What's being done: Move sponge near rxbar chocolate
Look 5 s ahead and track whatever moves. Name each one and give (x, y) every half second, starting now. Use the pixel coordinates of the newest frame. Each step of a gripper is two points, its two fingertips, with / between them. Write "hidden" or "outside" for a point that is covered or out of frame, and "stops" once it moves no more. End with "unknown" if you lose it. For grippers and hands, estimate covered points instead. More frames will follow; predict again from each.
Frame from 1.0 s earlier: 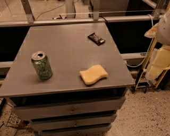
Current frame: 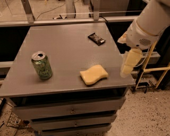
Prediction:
yellow sponge: (94, 75) (94, 75) (94, 75) (94, 75) (94, 75) (94, 74) (93, 73) (99, 68) (107, 59) (108, 58) (110, 54)
robot gripper with yellow fingers: (124, 76)/(118, 41) (114, 78)/(109, 46) (110, 82)/(105, 51) (108, 83)/(105, 56) (106, 83)/(104, 60) (104, 78)/(103, 67) (103, 74)/(103, 69) (109, 70)/(108, 64) (118, 61)/(117, 56) (118, 60)/(117, 55) (120, 57)/(119, 52)

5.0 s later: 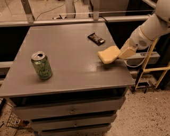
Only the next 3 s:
yellow sponge: (110, 54) (107, 46) (103, 42) (101, 42) (101, 43) (101, 44) (101, 45)
robot gripper with yellow fingers: (120, 57)/(119, 52) (116, 48)/(115, 44) (112, 44)/(111, 40) (110, 44)/(109, 40) (109, 45)/(109, 40) (108, 47)/(109, 40) (107, 49)/(109, 40)

